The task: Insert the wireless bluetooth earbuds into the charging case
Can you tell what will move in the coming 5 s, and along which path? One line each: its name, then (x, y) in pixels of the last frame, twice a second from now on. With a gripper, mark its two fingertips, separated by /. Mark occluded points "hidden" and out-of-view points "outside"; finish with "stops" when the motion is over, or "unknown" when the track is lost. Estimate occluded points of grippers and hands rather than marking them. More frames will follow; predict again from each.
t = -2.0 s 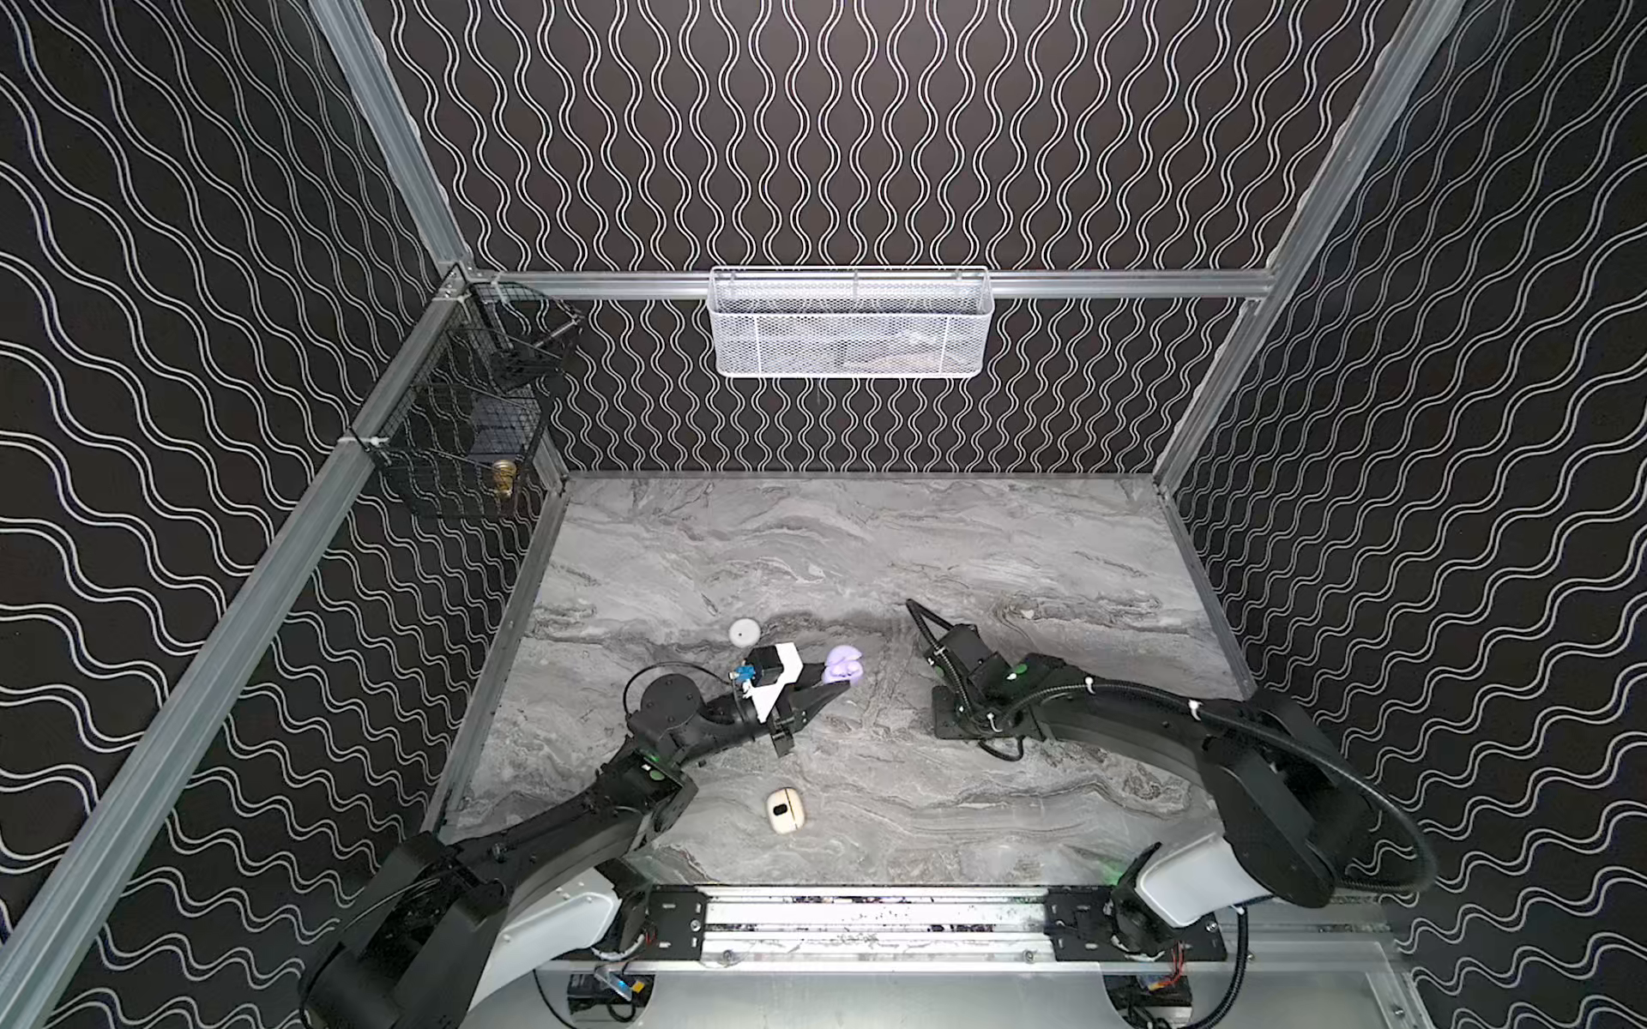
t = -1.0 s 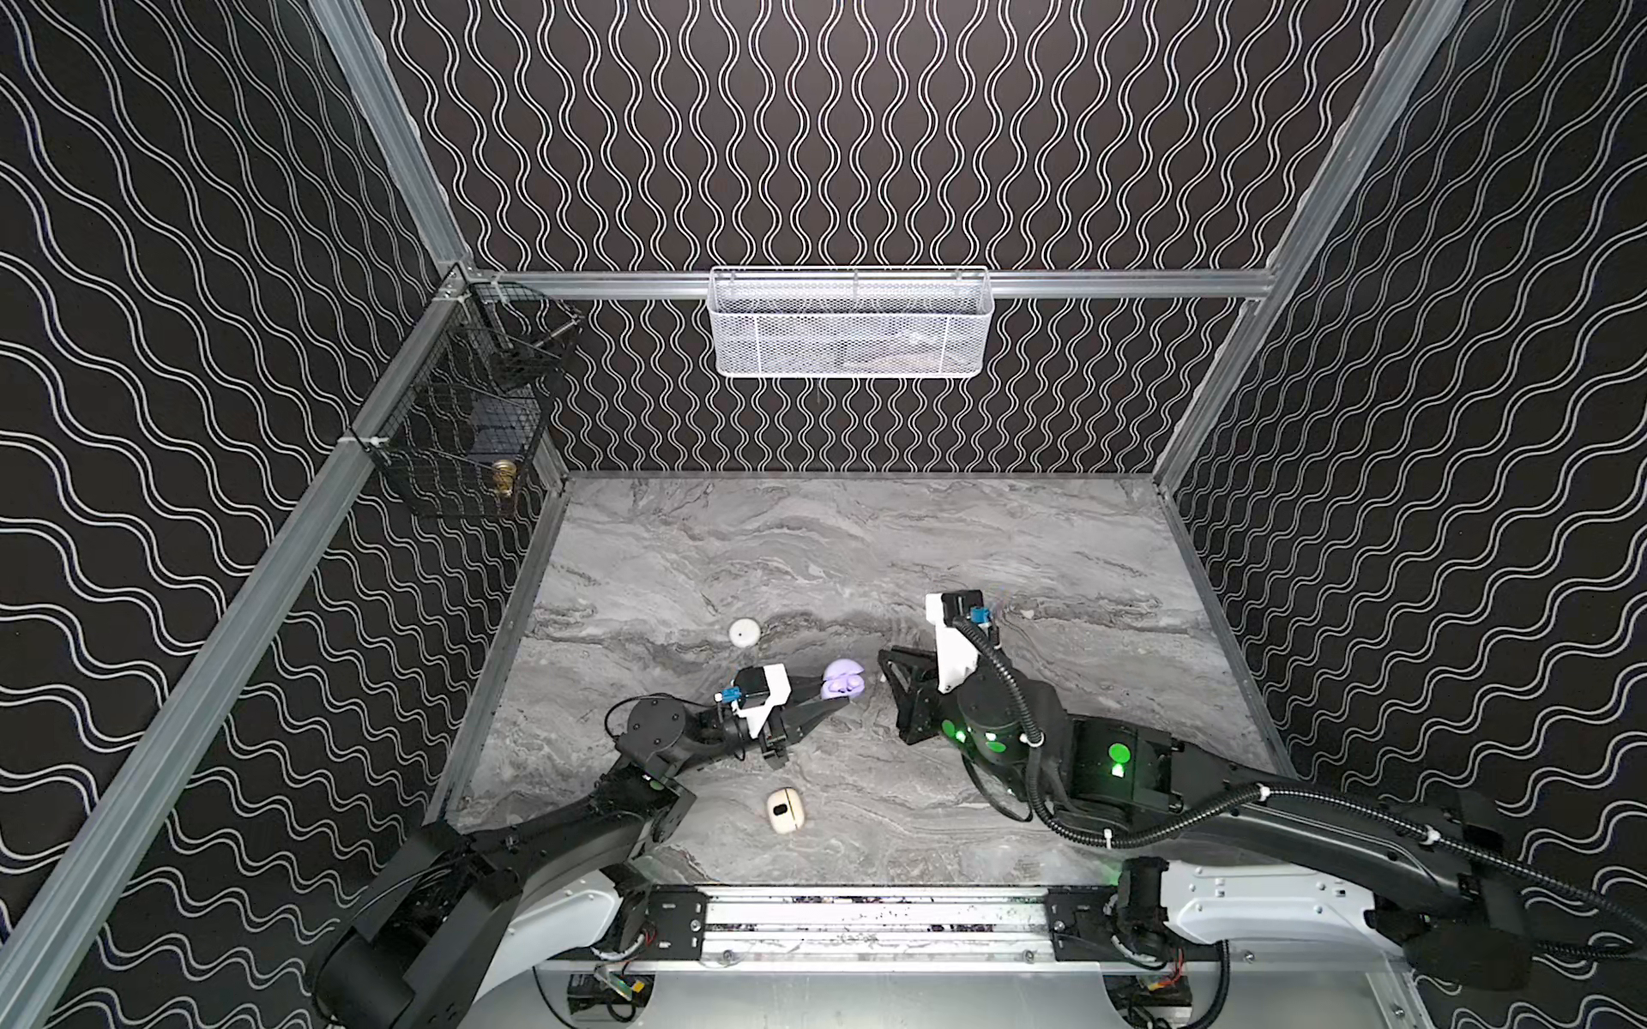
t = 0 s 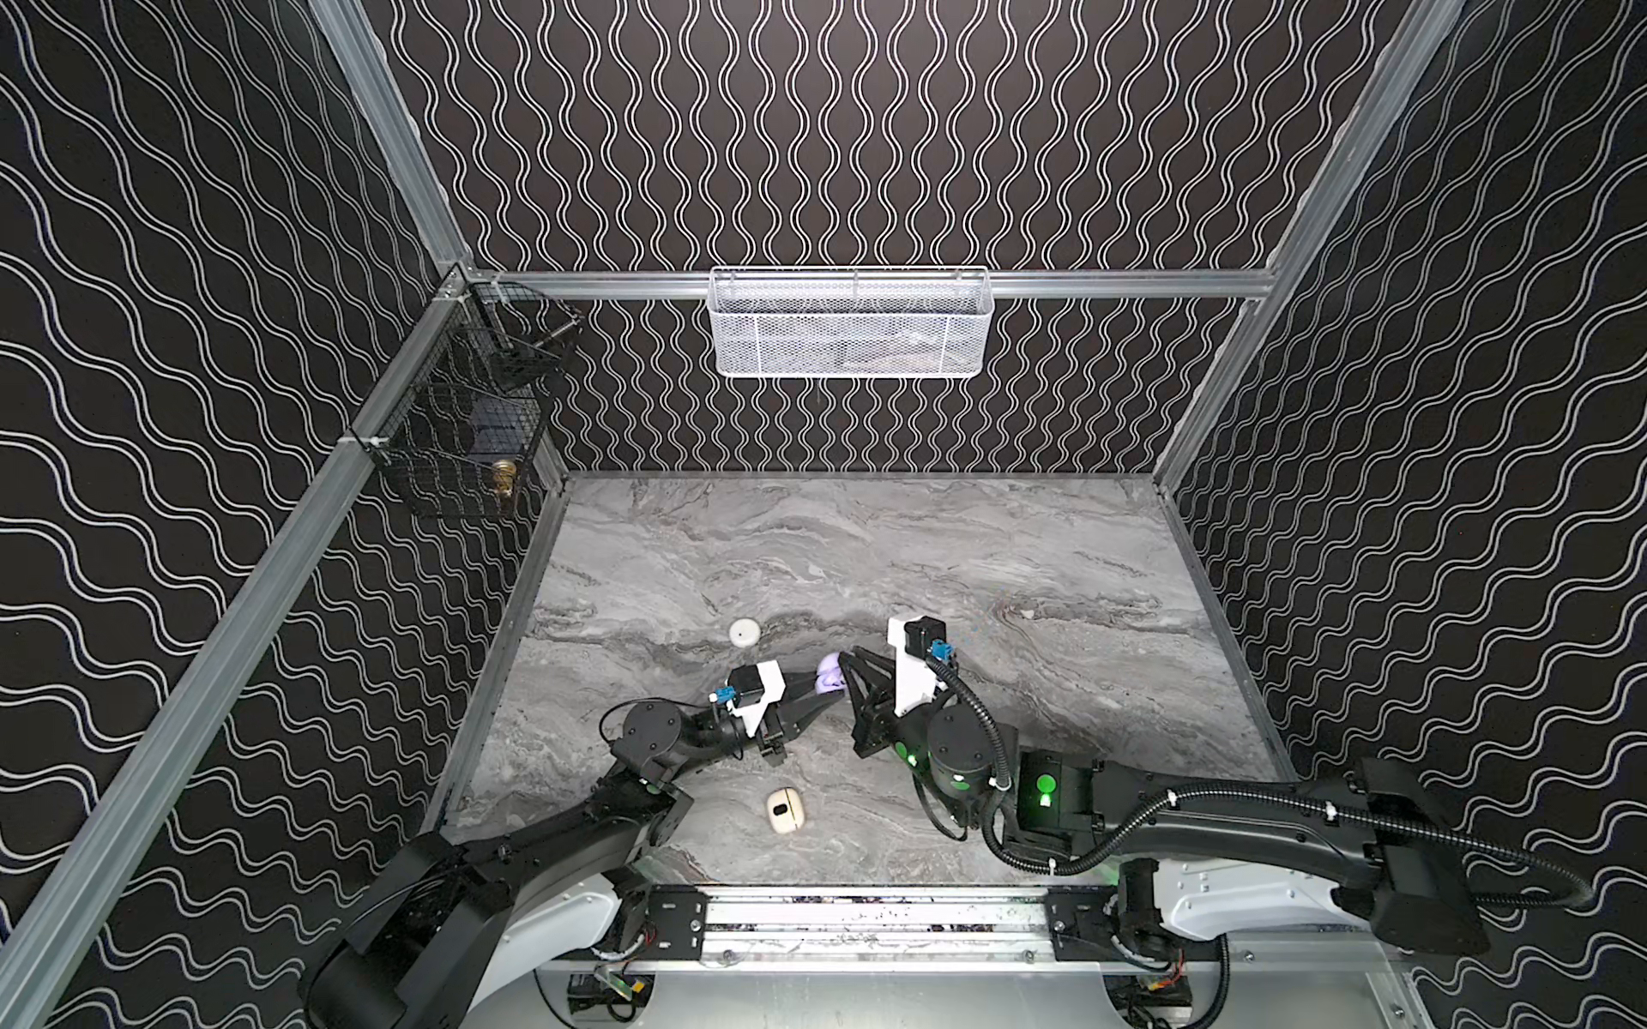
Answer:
right gripper: (839, 659)/(847, 651) (841, 659)/(849, 651) (839, 664)/(847, 656) (839, 664)/(847, 656) (860, 664)/(885, 649) (889, 675)/(923, 653) (937, 725)/(948, 697) (922, 722)/(935, 698) (915, 719)/(926, 697) (911, 719)/(920, 700) (907, 721)/(914, 704)

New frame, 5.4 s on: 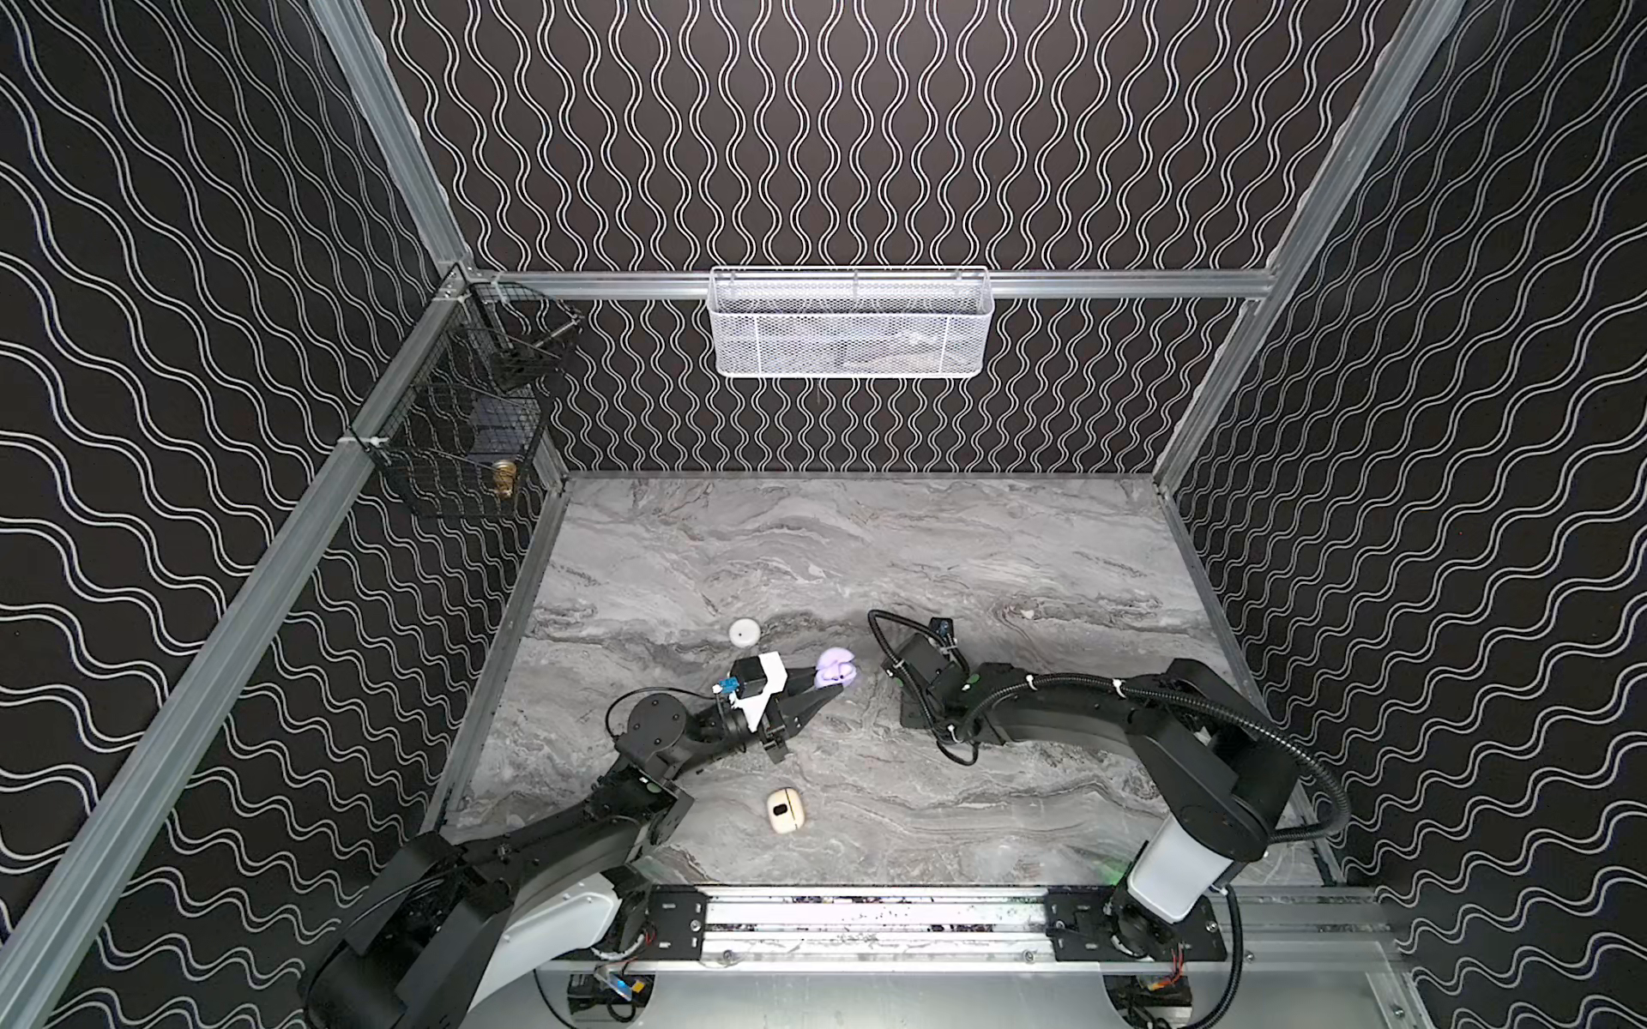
purple charging case: (834, 669) (814, 657) (795, 646) (795, 646) (796, 646) (803, 651) (813, 662) stops
left gripper: (823, 666)/(844, 684) (804, 657)/(827, 673) (785, 648)/(811, 661) (785, 648)/(811, 661) (786, 648)/(811, 662) (793, 652)/(816, 668) (802, 662)/(824, 678) stops
right gripper: (903, 723)/(908, 707) (896, 723)/(901, 709) (888, 723)/(893, 710) (888, 723)/(892, 714) (888, 724)/(890, 716) (884, 711)/(886, 704) (871, 671)/(875, 665) (832, 658)/(837, 651) (801, 663)/(808, 655) (798, 658)/(810, 650) (799, 652)/(816, 644)

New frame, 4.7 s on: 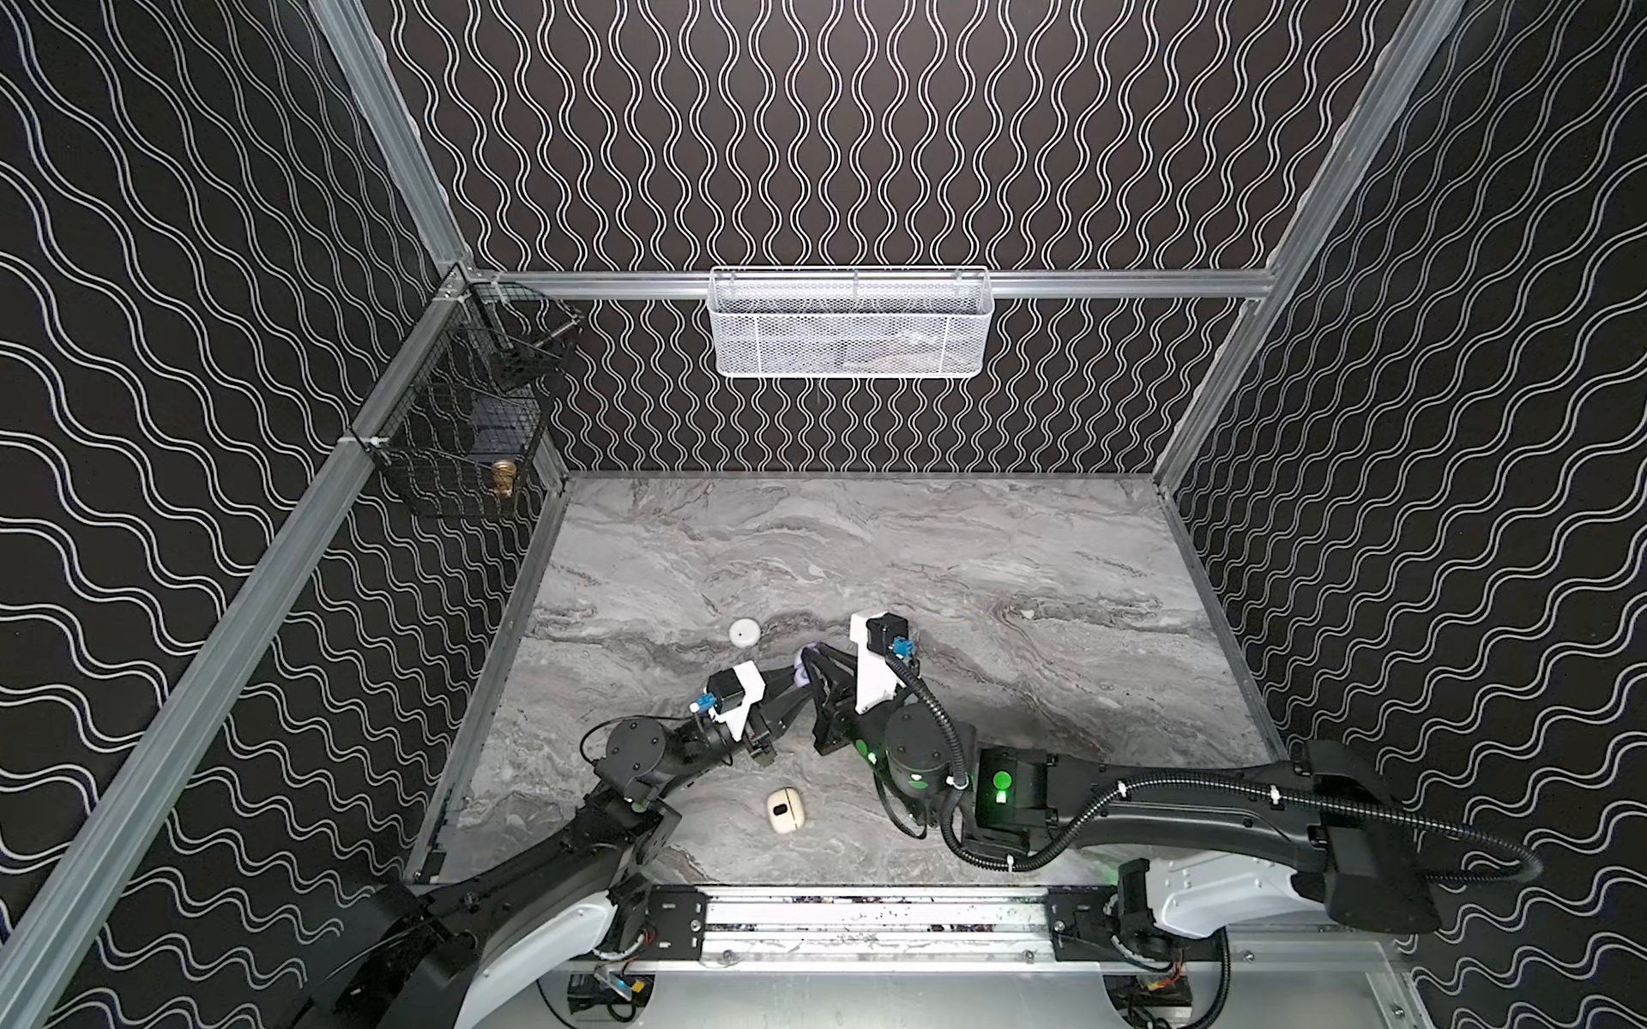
purple charging case: (811, 664) (810, 663) (806, 656) (806, 656) (805, 659) (804, 659) (803, 659) (803, 658) (801, 656) (782, 638) (793, 642)
left gripper: (800, 664)/(821, 679) (800, 663)/(821, 679) (795, 656)/(816, 672) (795, 659)/(816, 674) (795, 661)/(816, 676) (794, 659)/(814, 675) (793, 659)/(813, 674) (793, 659)/(813, 674) (790, 659)/(811, 674) (772, 643)/(797, 652) (781, 645)/(806, 657)
right gripper: (800, 653)/(816, 646) (798, 651)/(816, 643) (802, 656)/(813, 648) (793, 657)/(811, 647) (800, 641)/(818, 633) (797, 649)/(811, 638) (793, 650)/(808, 639) (790, 644)/(808, 636) (797, 650)/(810, 640) (847, 651)/(860, 643) (892, 740)/(905, 728)

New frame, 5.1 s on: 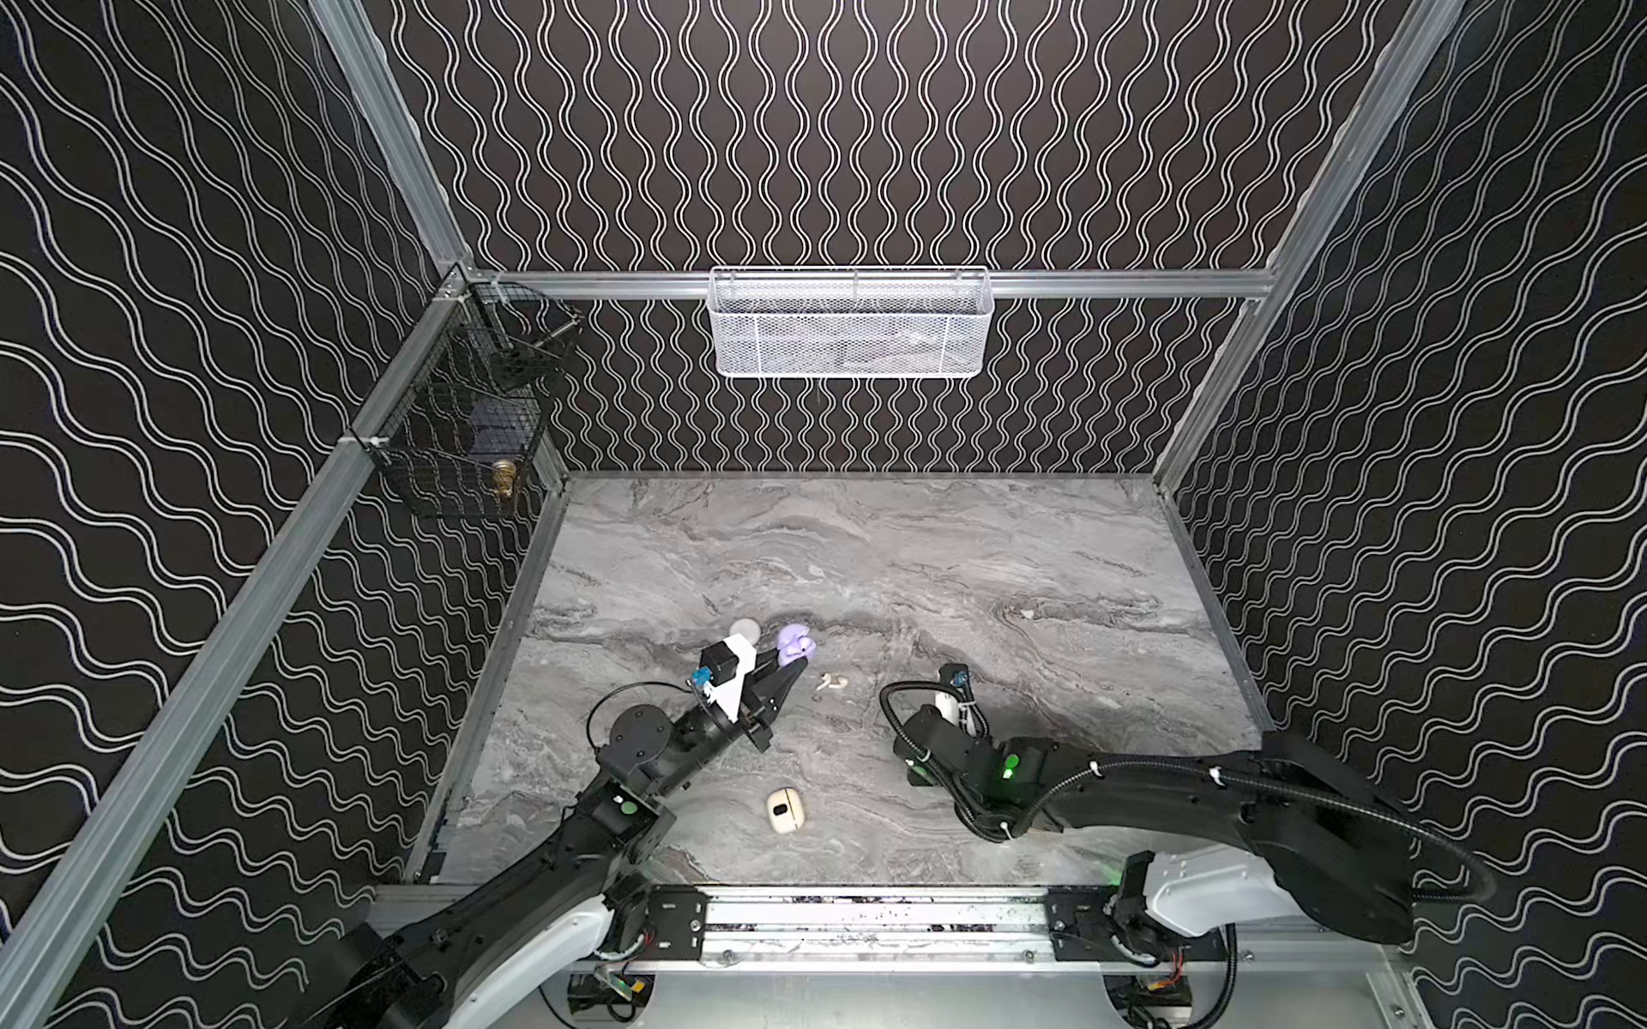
right gripper: (898, 754)/(911, 741) (898, 766)/(913, 751) (903, 774)/(916, 756) (905, 758)/(916, 742) (902, 751)/(913, 736) (902, 753)/(912, 739) (906, 759)/(913, 746) (903, 756)/(906, 749) (898, 741)/(901, 733) (862, 651)/(867, 643) (818, 641)/(826, 633)

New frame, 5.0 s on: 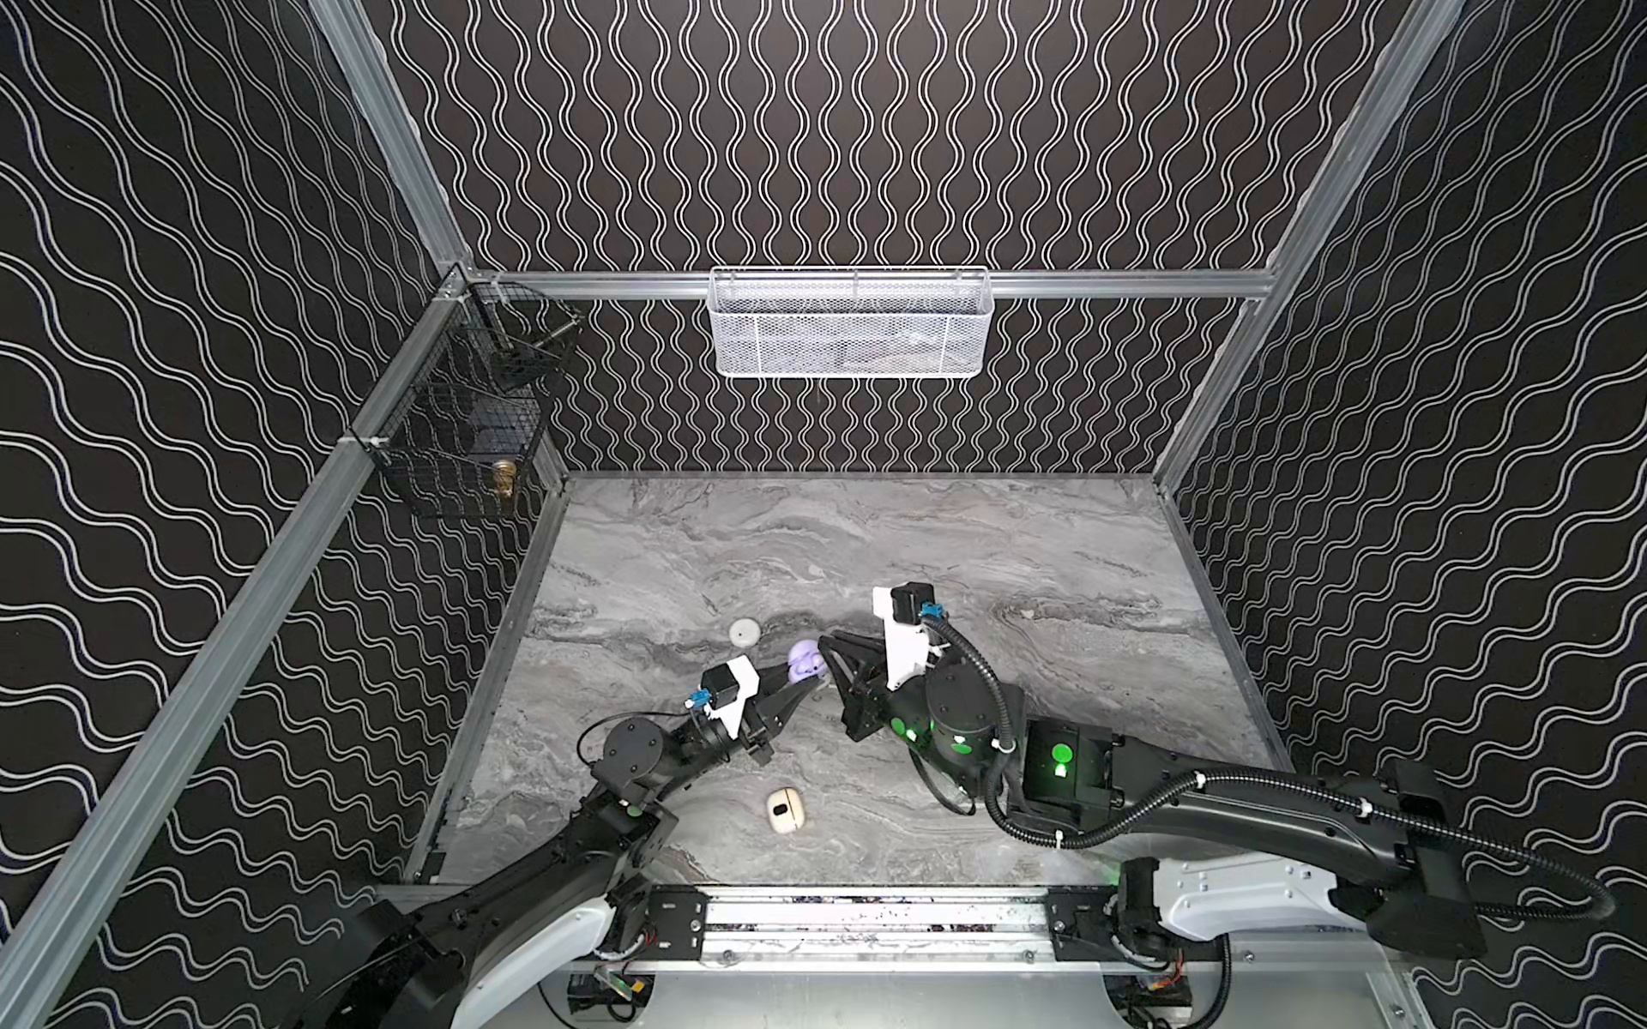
purple charging case: (806, 661) (806, 661) (805, 661) (803, 661) (803, 659) (800, 659) (812, 667) (843, 681) (828, 654) (802, 617) (792, 618)
left gripper: (795, 661)/(818, 677) (795, 662)/(816, 677) (794, 663)/(815, 678) (793, 661)/(813, 677) (793, 661)/(813, 677) (790, 661)/(811, 677) (801, 668)/(822, 683) (830, 680)/(851, 701) (818, 651)/(836, 670) (795, 612)/(809, 625) (788, 609)/(801, 622)
right gripper: (818, 641)/(826, 633) (801, 652)/(810, 642) (794, 647)/(808, 638) (793, 646)/(808, 638) (793, 656)/(806, 646) (782, 661)/(803, 646) (812, 650)/(838, 628) (843, 619)/(860, 604) (869, 631)/(885, 619) (893, 654)/(910, 643) (878, 730)/(880, 706)

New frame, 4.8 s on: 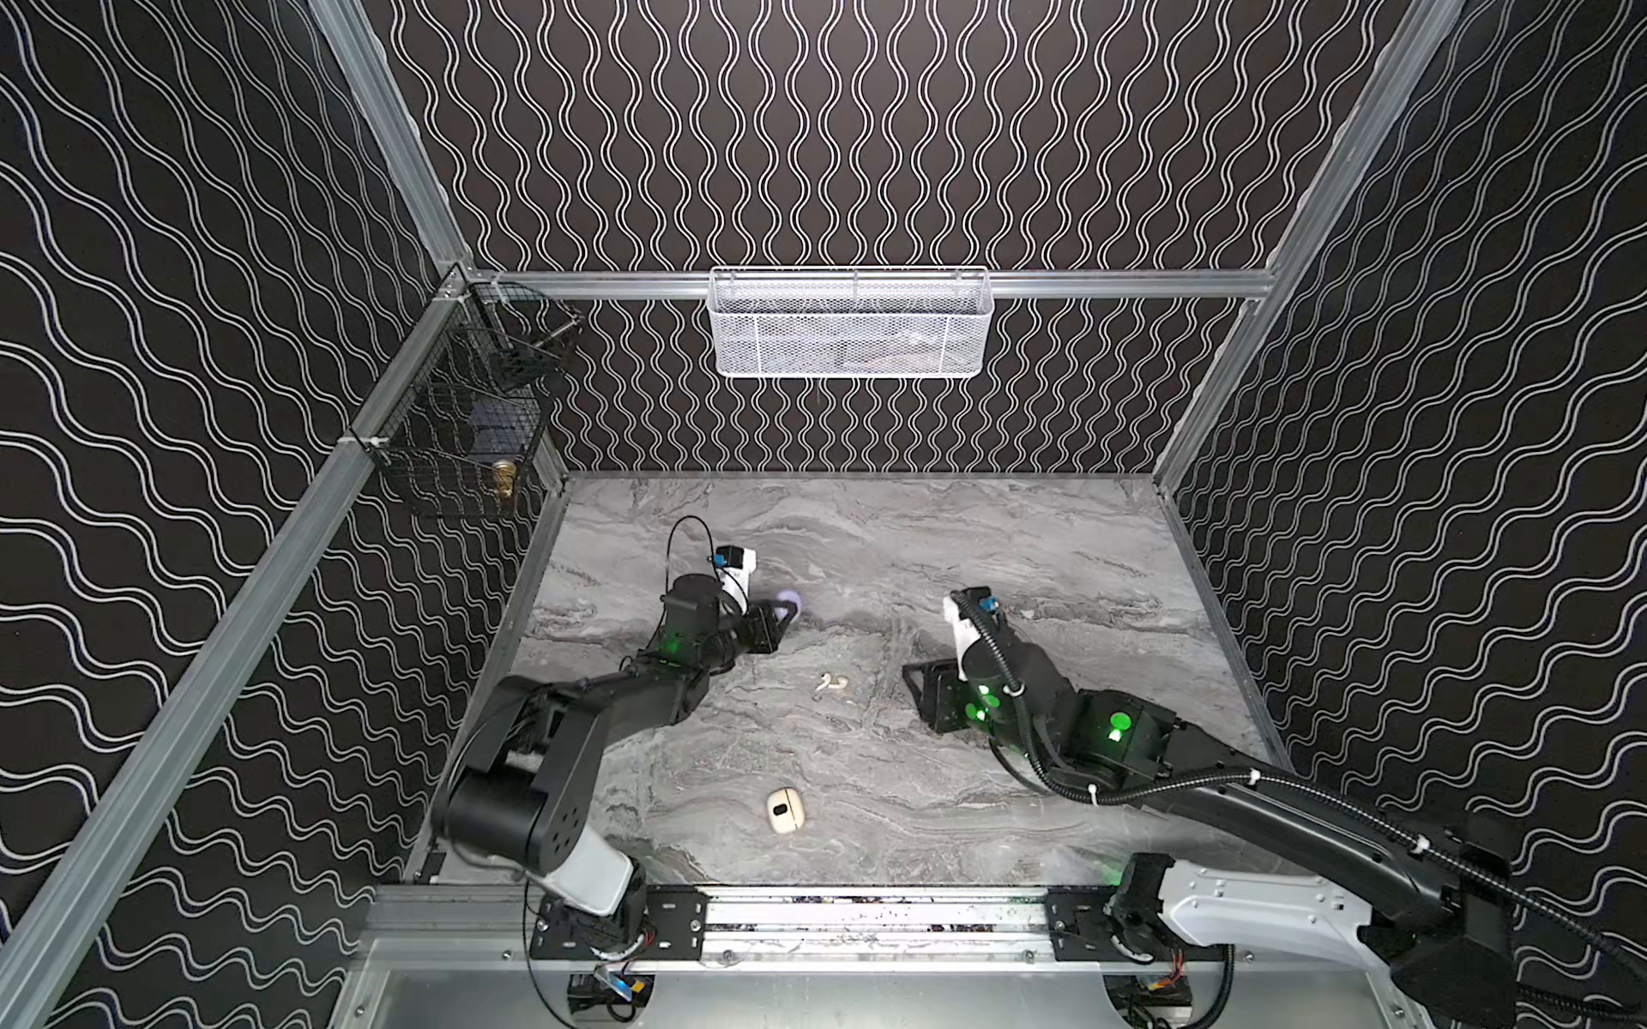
purple charging case: (787, 605) (798, 636) stops
cream charging case: (785, 810) (785, 810) hidden hidden hidden hidden hidden hidden hidden (827, 652) (824, 662)
left gripper: (782, 599)/(795, 610) (795, 623)/(808, 638) (799, 623)/(810, 640) (772, 612)/(769, 653) (746, 612)/(745, 662) (741, 612)/(741, 664) (741, 612)/(741, 664) (755, 623)/(760, 663) (772, 635)/(784, 662) (789, 648)/(805, 665) (805, 659)/(823, 675)
right gripper: (903, 671)/(921, 661) (841, 810)/(823, 769) (799, 849)/(781, 806) (776, 853)/(766, 807) (764, 843)/(758, 801) (762, 839)/(759, 804) (760, 832)/(757, 801) (780, 776)/(785, 743) (805, 707)/(820, 673) (820, 669)/(840, 633) (816, 678)/(835, 642)

